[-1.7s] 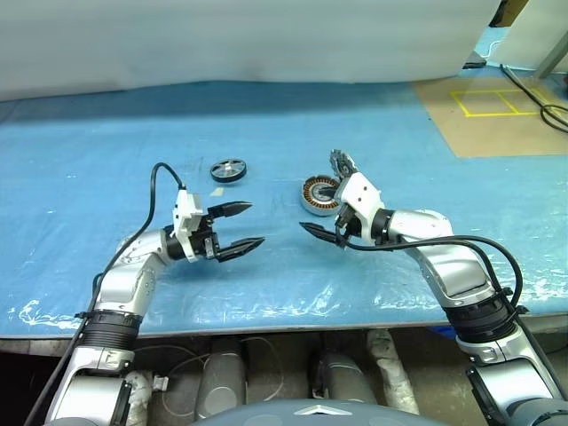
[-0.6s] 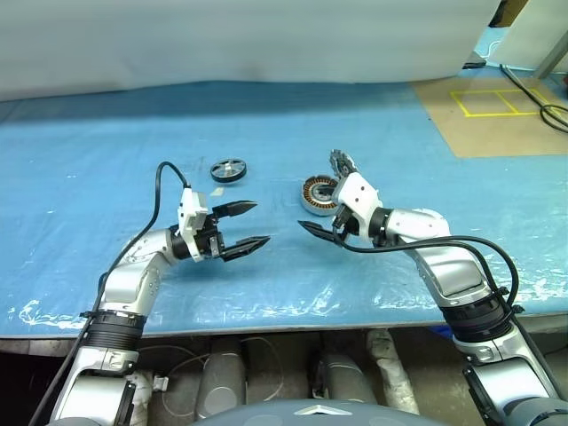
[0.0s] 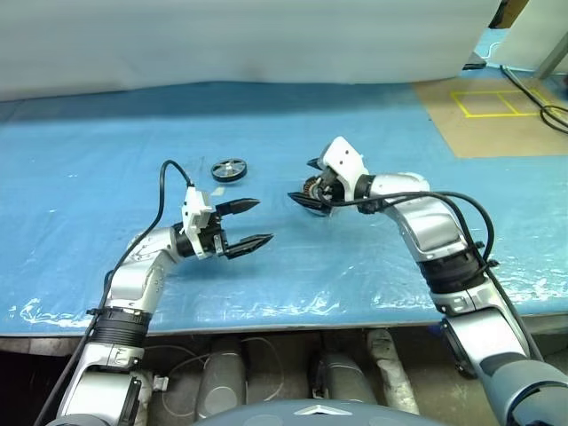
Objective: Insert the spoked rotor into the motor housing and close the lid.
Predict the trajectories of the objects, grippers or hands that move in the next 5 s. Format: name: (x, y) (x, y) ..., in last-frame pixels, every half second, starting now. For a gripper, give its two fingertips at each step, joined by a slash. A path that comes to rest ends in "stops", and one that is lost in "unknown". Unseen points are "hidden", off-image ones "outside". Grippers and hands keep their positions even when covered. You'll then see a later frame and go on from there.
motor housing with copper coils: (321, 195) (321, 195) (321, 195) (315, 202) (298, 220) (284, 235) (278, 241) (278, 242) (280, 242) stops
round motor lid: hidden hidden (343, 166) (333, 172) (307, 187) (286, 200) (277, 205) (276, 206) (278, 206) stops
left gripper: (260, 201)/(273, 235) (263, 206)/(279, 239) (267, 210)/(284, 243) (264, 208)/(282, 241) (246, 201)/(265, 233) (233, 201)/(252, 232) (230, 210)/(248, 242) (231, 216)/(247, 248) (223, 221)/(238, 253) (205, 229)/(223, 258) (207, 234)/(224, 264)
right gripper: (306, 162)/(288, 194) (311, 176)/(298, 206) (316, 190)/(307, 218) (313, 204)/(308, 229) (300, 224)/(298, 243) (289, 240)/(289, 255) (282, 243)/(284, 267) (276, 232)/(281, 268) (293, 216)/(288, 247) (322, 211)/(304, 233) (314, 223)/(301, 252)

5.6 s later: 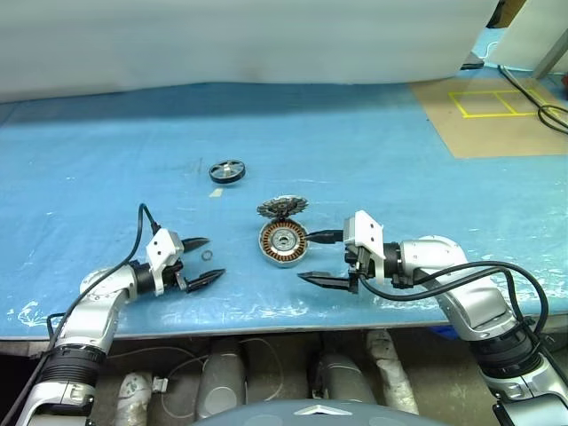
small metal ring: (207, 256) (207, 256) (204, 256) (204, 256) (208, 256) (232, 247) (267, 244) (285, 246) (287, 243) stops
left gripper: (209, 240)/(225, 270) (209, 238)/(220, 258) (206, 247)/(213, 259) (206, 251)/(210, 260) (209, 251)/(214, 260) (235, 241)/(238, 252) (270, 238)/(270, 250) (287, 239)/(286, 253) (290, 236)/(287, 249) stops
right gripper: (304, 237)/(297, 275) (309, 236)/(301, 272) (309, 234)/(301, 269) (308, 230)/(299, 264) (305, 224)/(296, 259) (314, 223)/(304, 258) (327, 227)/(314, 261) (333, 227)/(317, 259) (336, 229)/(320, 262) (336, 233)/(320, 266) (336, 234)/(320, 267)

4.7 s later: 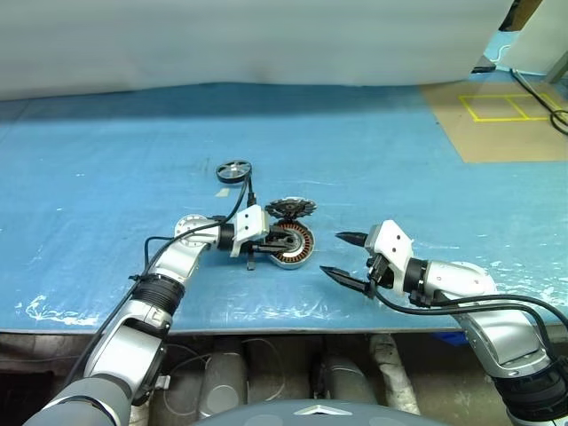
left gripper: (293, 235)/(291, 248) (290, 233)/(288, 246) (291, 233)/(289, 248) (289, 225)/(286, 254) (267, 245)/(267, 274) (244, 242)/(249, 269) (245, 241)/(252, 267) (250, 245)/(257, 272) (250, 232)/(258, 257) (253, 221)/(261, 246) (212, 169)/(225, 184)
right gripper: (335, 234)/(319, 267) (337, 234)/(320, 266) (336, 233)/(319, 264) (335, 230)/(318, 261) (304, 247)/(300, 256) (286, 240)/(285, 244) (280, 235)/(279, 240) (280, 239)/(280, 244) (280, 233)/(279, 239) (280, 235)/(280, 240) (311, 225)/(311, 229)

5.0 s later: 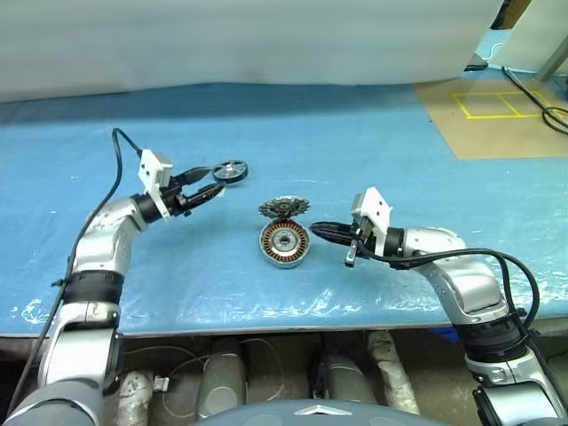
spoked rotor: (230, 172) (233, 171) (235, 170) (237, 169) (236, 169) (233, 171) (237, 176) (244, 176) (244, 169) (237, 211) (259, 254)
left gripper: (212, 169)/(225, 184) (215, 161)/(228, 177) (217, 155)/(229, 172) (218, 150)/(230, 168) (232, 158)/(237, 169) (231, 162)/(235, 175) (233, 170)/(237, 184) (242, 171)/(244, 184) (240, 163)/(239, 176) (232, 203)/(225, 219) (256, 245)/(248, 264)
right gripper: (311, 225)/(311, 229) (316, 210)/(314, 214) (321, 194)/(319, 198) (326, 178)/(324, 182) (324, 188)/(323, 191) (331, 200)/(330, 204) (332, 199)/(331, 202) (330, 197)/(329, 201) (321, 196)/(319, 199) (319, 193)/(318, 197) (323, 192)/(322, 195)

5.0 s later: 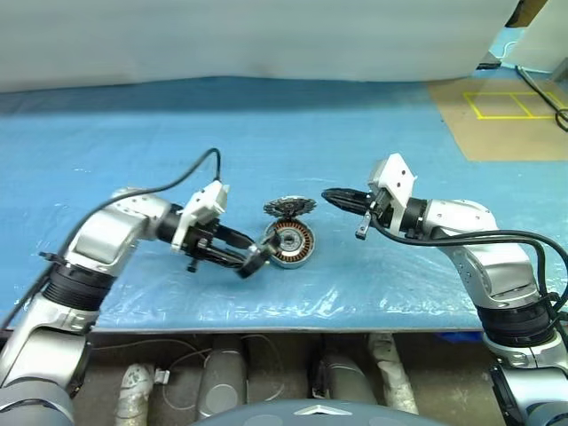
motor housing with copper coils: (289, 244) (288, 243) (288, 241) (288, 240) (286, 238) (284, 235) (283, 234) (283, 235) (284, 235) (283, 235) (275, 235)
round motor lid: (289, 208) (288, 206) (287, 203) (286, 198) (290, 201) (295, 204) (301, 202) (300, 205) (302, 205) (301, 205) (290, 204)
spoked rotor: (259, 254) (282, 229) (284, 231) (284, 225) (284, 227) (283, 230) (283, 231) (283, 231) (284, 232) (283, 232) (275, 232)
left gripper: (256, 245)/(248, 264) (275, 222)/(273, 241) (278, 224)/(275, 242) (279, 219)/(276, 237) (277, 191)/(279, 213) (274, 157)/(283, 183) (222, 96)/(242, 108) (189, 162)/(205, 168) (229, 236)/(238, 254) (240, 239)/(248, 259) (237, 245)/(246, 266)
right gripper: (323, 192)/(322, 195) (324, 195)/(323, 199) (325, 195)/(324, 199) (327, 196)/(326, 200) (325, 199)/(324, 203) (322, 203)/(321, 206) (316, 222)/(315, 225) (312, 248)/(311, 252) (311, 246)/(311, 249) (311, 242)/(310, 246) (299, 233)/(298, 236)

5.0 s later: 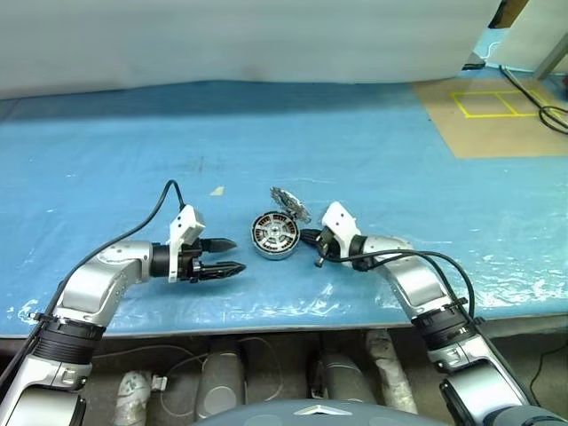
motor housing with copper coils: (275, 235) (268, 236) (260, 240) stops
round motor lid: (290, 204) (277, 201) (263, 205) (261, 204) (264, 204) (261, 218) (257, 232) (258, 235) stops
spoked rotor: (275, 232) (268, 233) (260, 237) (259, 236) (261, 236) (260, 237) hidden hidden hidden hidden hidden
left gripper: (237, 245)/(246, 266) (236, 245)/(245, 267) (234, 245)/(242, 266) (227, 243)/(234, 264) (219, 226)/(228, 250) (215, 226)/(223, 251) (213, 229)/(220, 255) (215, 229)/(223, 256) (217, 231)/(226, 258) (217, 237)/(227, 264) (217, 243)/(227, 271)
right gripper: (299, 233)/(298, 236) (287, 222)/(286, 226) (285, 214)/(284, 217) (305, 197)/(305, 200) (275, 182)/(274, 186) (260, 203)/(259, 206) (257, 224)/(257, 228) (259, 226)/(259, 230) (259, 221)/(258, 231) (258, 220)/(256, 240) (257, 219)/(253, 249)

